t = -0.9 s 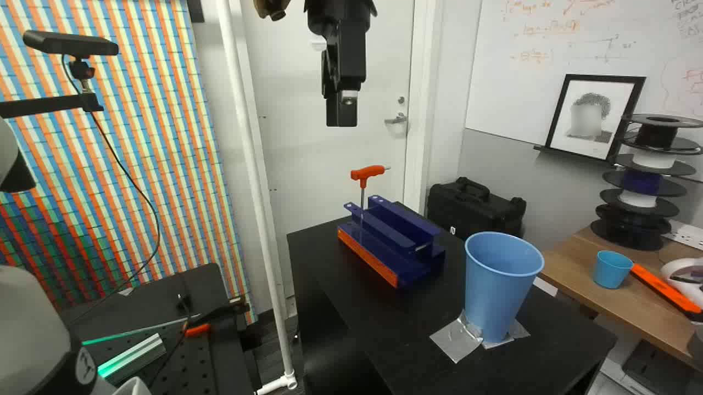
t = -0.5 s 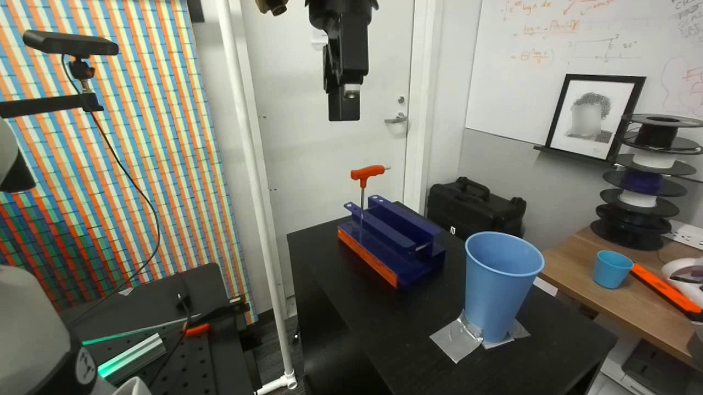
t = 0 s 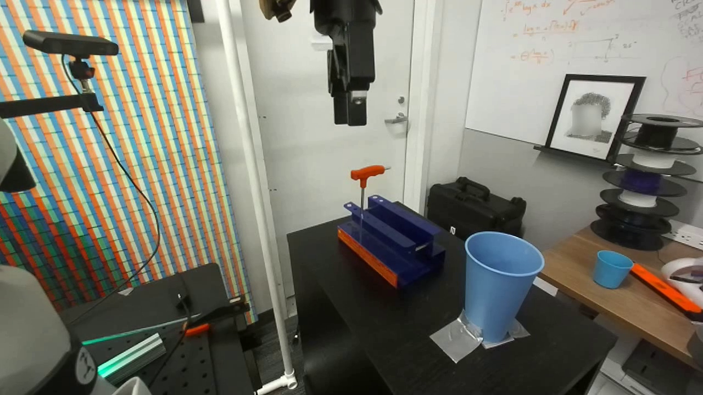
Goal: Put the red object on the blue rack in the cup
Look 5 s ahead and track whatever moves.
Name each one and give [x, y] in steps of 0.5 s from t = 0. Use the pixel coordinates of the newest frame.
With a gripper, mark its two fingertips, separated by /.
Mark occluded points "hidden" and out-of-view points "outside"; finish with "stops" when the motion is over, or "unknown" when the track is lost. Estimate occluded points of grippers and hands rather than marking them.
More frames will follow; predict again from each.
red T-handle hex key: [365, 189] [365, 189] [365, 189] [365, 189] [363, 189] [363, 178] [360, 161] [355, 153] [364, 155] [378, 117] [435, 111]
blue and orange tool rack: [391, 242] [391, 242] [391, 242] [391, 242] [389, 242] [391, 240] [389, 227] [381, 219] [383, 241] stops
gripper: [359, 127]/[344, 126] [379, 147]/[357, 141] [391, 163]/[367, 153] [380, 182]/[360, 171] [370, 188]/[363, 184] [373, 180]/[368, 177] [368, 159]/[363, 157] [364, 152]/[359, 150] [374, 161]/[368, 158] [387, 114]/[381, 113] [446, 71]/[440, 71]

